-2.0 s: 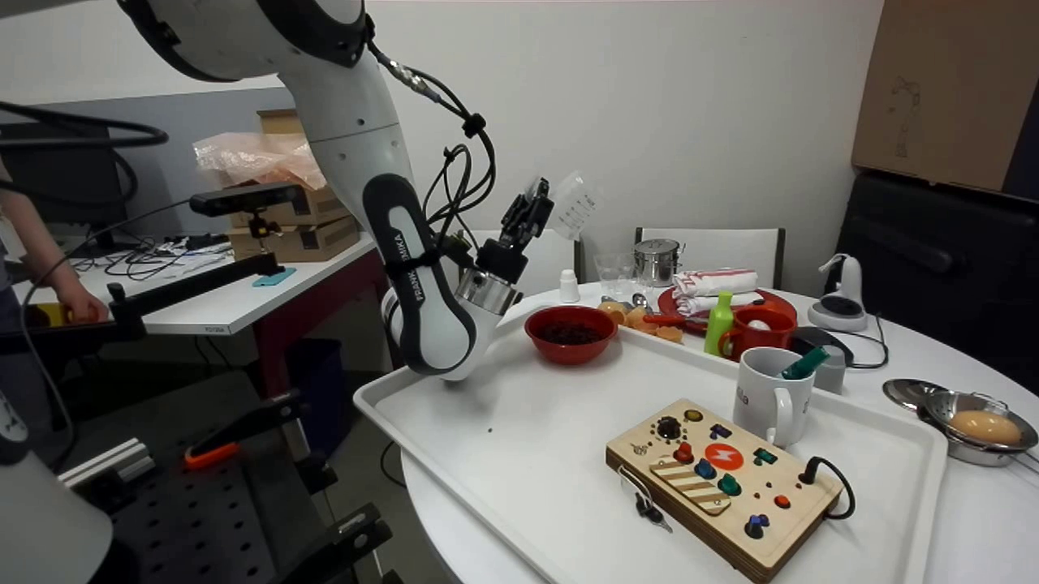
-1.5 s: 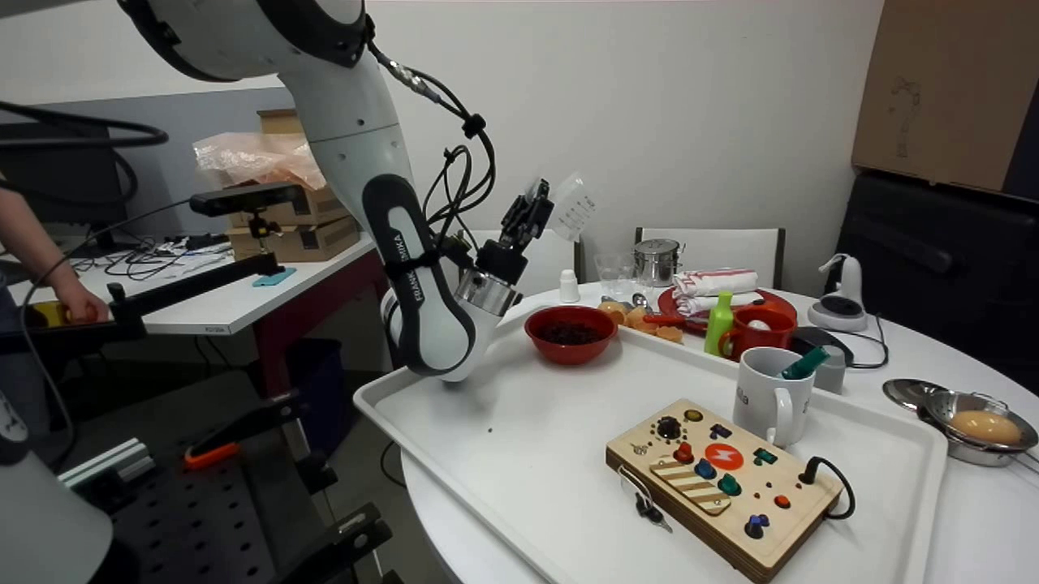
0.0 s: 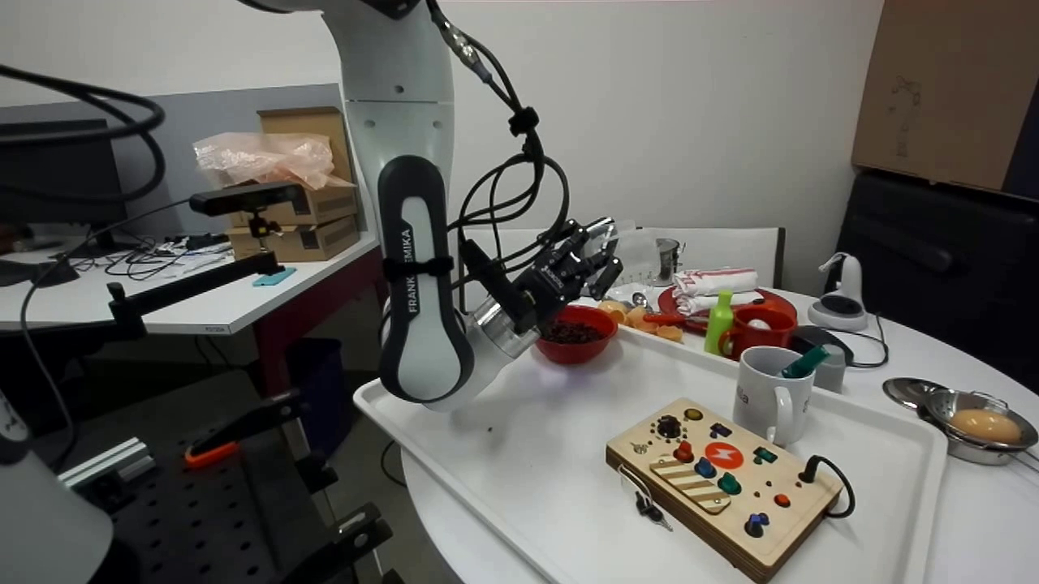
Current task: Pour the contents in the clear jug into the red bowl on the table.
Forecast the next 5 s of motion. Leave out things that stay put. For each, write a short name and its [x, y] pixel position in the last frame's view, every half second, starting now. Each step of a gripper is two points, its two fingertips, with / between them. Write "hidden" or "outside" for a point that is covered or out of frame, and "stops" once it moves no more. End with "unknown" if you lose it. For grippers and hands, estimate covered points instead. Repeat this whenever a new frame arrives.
clear plastic jug: [630, 256] [627, 270] [611, 278] [612, 274] [604, 268] [595, 261] [614, 260] [624, 263] [635, 270] [653, 294] [672, 321]
gripper: [614, 217]/[619, 221] [615, 231]/[620, 236] [613, 246]/[616, 252] [635, 252]/[636, 259] [622, 273]/[622, 279] [588, 277]/[586, 282] [607, 265]/[604, 270] [620, 266]/[616, 271] [639, 277]/[634, 282] [690, 291]/[685, 295] [709, 322]/[704, 327]

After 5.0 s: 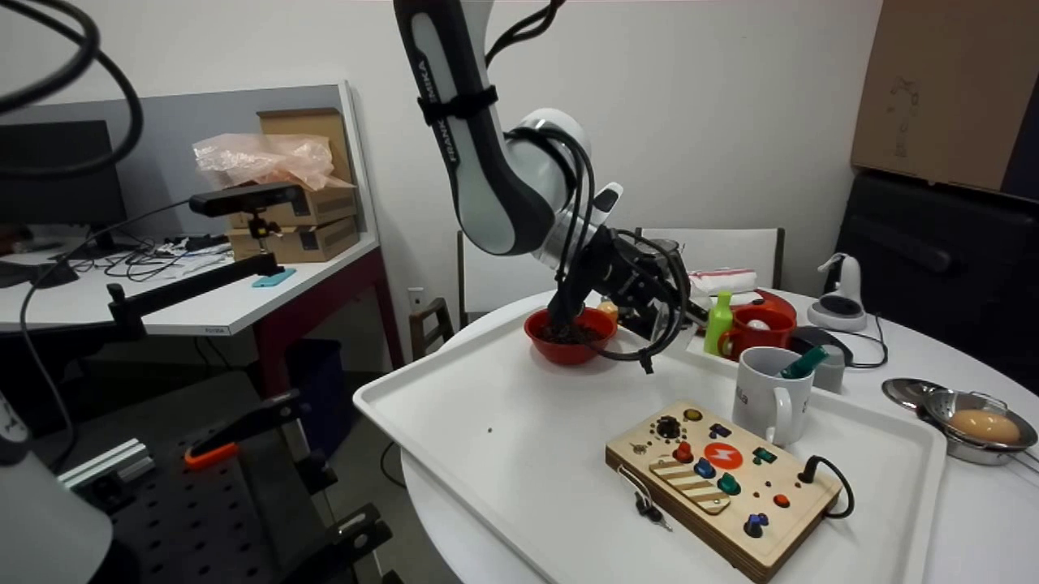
clear plastic jug: [672, 321] [669, 342] [666, 363] [664, 364] [669, 355] stops
gripper: [709, 322]/[704, 327] [689, 343]/[684, 349] [705, 340]/[681, 371] [706, 340]/[674, 383] [706, 328]/[669, 364] [713, 313]/[675, 350] [698, 331]/[659, 366] [691, 339]/[650, 373] [679, 322]/[631, 349] [662, 310]/[610, 332] [632, 285]/[580, 297]

